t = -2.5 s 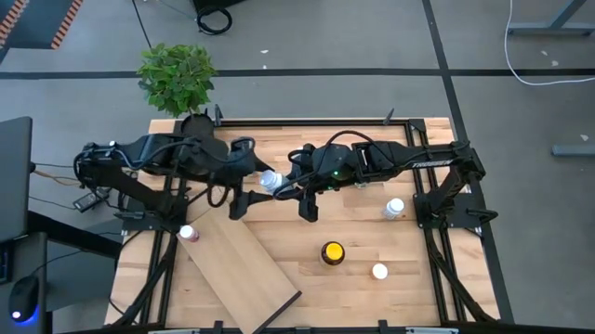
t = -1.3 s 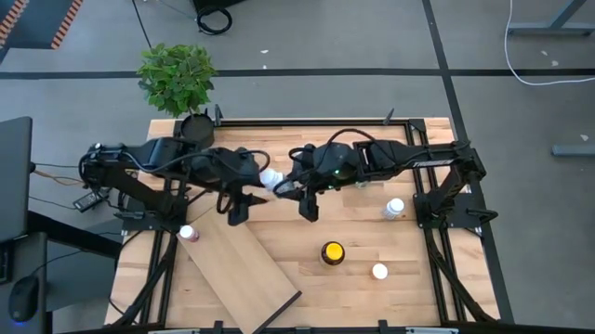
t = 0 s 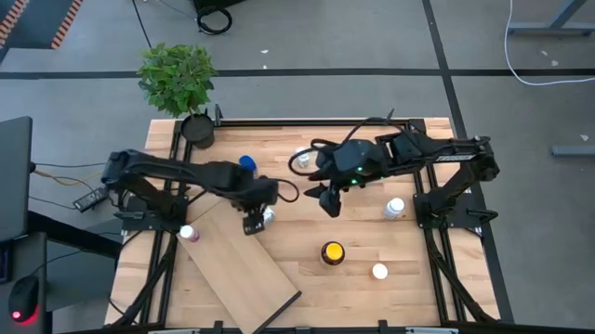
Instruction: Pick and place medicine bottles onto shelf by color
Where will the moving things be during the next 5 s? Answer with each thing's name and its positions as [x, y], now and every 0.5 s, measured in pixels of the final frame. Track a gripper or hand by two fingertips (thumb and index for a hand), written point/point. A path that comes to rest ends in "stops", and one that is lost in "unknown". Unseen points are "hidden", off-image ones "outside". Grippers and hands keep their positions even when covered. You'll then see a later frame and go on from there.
white bottle with light blue label: [265, 214] [265, 217] [263, 219] [262, 221] [264, 217] [269, 206] [280, 190] [280, 185] [282, 188] [282, 188] [282, 176]
robot's left gripper: [255, 204]/[259, 221] [257, 216]/[262, 232] [255, 212]/[261, 227] [259, 214]/[264, 229] [260, 215]/[263, 225] [268, 203]/[269, 215] [278, 183]/[279, 195] [280, 182]/[281, 195] [279, 190]/[278, 203] [282, 189]/[281, 202] [272, 173]/[271, 189]
robot's right gripper: [305, 195]/[309, 181] [315, 196]/[319, 182] [316, 195]/[320, 181] [316, 195]/[320, 181] [316, 194]/[320, 180] [327, 195]/[330, 180] [312, 188]/[315, 169] [284, 200]/[289, 179] [282, 197]/[288, 177] [283, 196]/[286, 185] [285, 184]/[289, 173]

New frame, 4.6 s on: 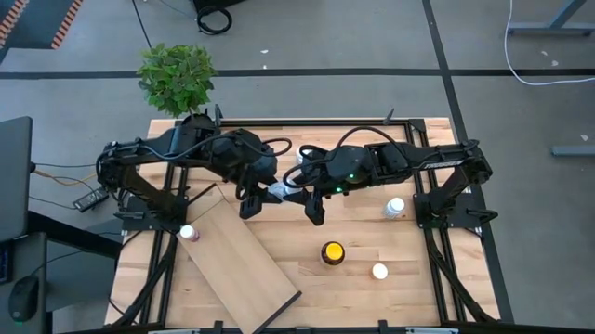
white bottle with light blue label: [283, 188] [282, 173] [284, 160] [285, 148] [287, 135] [287, 137] [287, 138] [258, 159] [237, 178] [238, 188] [231, 200]
robot's left gripper: [282, 189]/[281, 202] [267, 166]/[266, 183] [257, 130]/[256, 149] [273, 127]/[272, 146] [278, 125]/[276, 143] [283, 131]/[282, 144] [283, 134]/[281, 145] [261, 152]/[261, 162] [229, 172]/[232, 182] [241, 181]/[244, 192] [219, 196]/[223, 206]
robot's right gripper: [283, 196]/[286, 185] [286, 177]/[291, 166] [292, 144]/[295, 135] [294, 139]/[296, 130] [294, 141]/[296, 132] [294, 140]/[296, 131] [294, 140]/[296, 130] [301, 152]/[305, 139] stops

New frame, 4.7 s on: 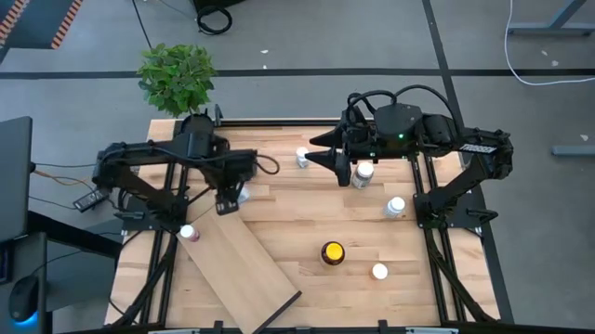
white bottle with light blue label: [238, 192] [227, 205] [218, 215] [216, 217] [215, 217] [217, 216] [218, 216] [219, 217] hidden hidden hidden
robot's left gripper: [229, 186]/[232, 198] [212, 200]/[217, 211] [206, 209]/[212, 220] [208, 211]/[215, 222] [206, 210]/[215, 223] [215, 207]/[224, 222] [217, 203]/[226, 218] [241, 216]/[243, 229] [234, 232]/[233, 234] [227, 233]/[227, 233] [232, 227]/[232, 227]

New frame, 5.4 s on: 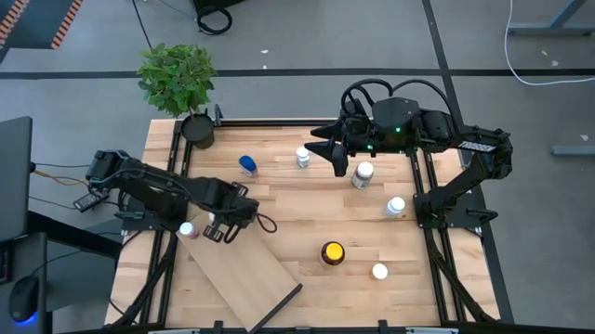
robot's left gripper: [233, 216]/[233, 217] [228, 210]/[228, 210] [230, 205]/[230, 206] [259, 164]/[260, 168] [253, 144]/[253, 159] [253, 150]/[250, 159] [250, 152]/[248, 159] [244, 151]/[238, 167] [249, 147]/[240, 166] [249, 147]/[244, 167] [246, 150]/[237, 168]
robot's right gripper: [304, 146]/[310, 134] [304, 146]/[310, 134] [304, 146]/[310, 134] [306, 151]/[312, 141] [306, 155]/[312, 146] stops

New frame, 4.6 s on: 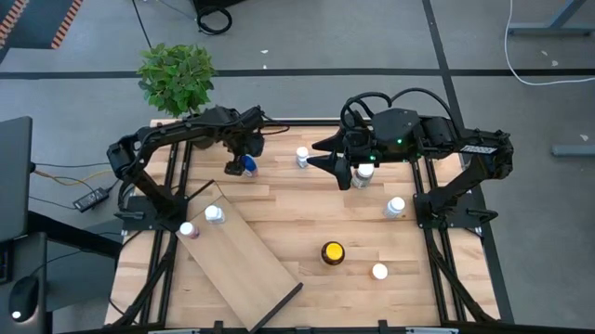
human hand: outside outside outside [202, 321]/[181, 327] [221, 325]/[191, 320] [223, 327]/[192, 321] [225, 327]/[196, 319] [227, 327]/[197, 317] [226, 328]/[198, 319] [228, 326]/[199, 317] [231, 325]/[202, 317]
robot's left gripper: [249, 148]/[244, 167] [246, 150]/[236, 167] [240, 150]/[230, 164] [235, 139]/[228, 154] [249, 147]/[240, 160] [250, 152]/[241, 165] [250, 153]/[241, 166] [250, 154]/[241, 165] [248, 156]/[243, 163] [251, 156]/[242, 167] [254, 155]/[244, 167]

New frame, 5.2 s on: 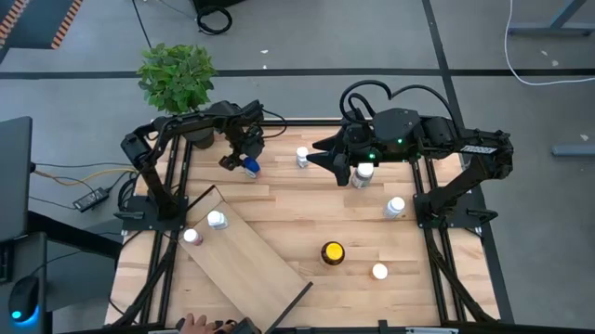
blue-capped bottle: [251, 168] [249, 169] [243, 167] [239, 176] [235, 213] [223, 242] hidden hidden hidden hidden hidden
human hand: [232, 325]/[204, 316] [225, 329]/[202, 320] [214, 332]/[197, 326] outside outside outside outside outside outside outside outside
robot's left gripper: [254, 156]/[245, 167] [252, 159]/[245, 167] [243, 157]/[237, 165] [235, 163]/[231, 173] [234, 202]/[229, 213] [217, 234]/[210, 246] [202, 244]/[194, 256] [206, 246]/[198, 257] [210, 249]/[201, 261] [213, 249]/[200, 265] [213, 250]/[200, 268]
robot's right gripper: [306, 158]/[312, 147] [306, 158]/[312, 147] [306, 159]/[312, 146] [307, 159]/[312, 145] [307, 160]/[312, 145] [307, 160]/[312, 145] [307, 160]/[312, 145] [307, 160]/[312, 145] [307, 161]/[312, 145] [308, 161]/[312, 145] [320, 170]/[325, 155]

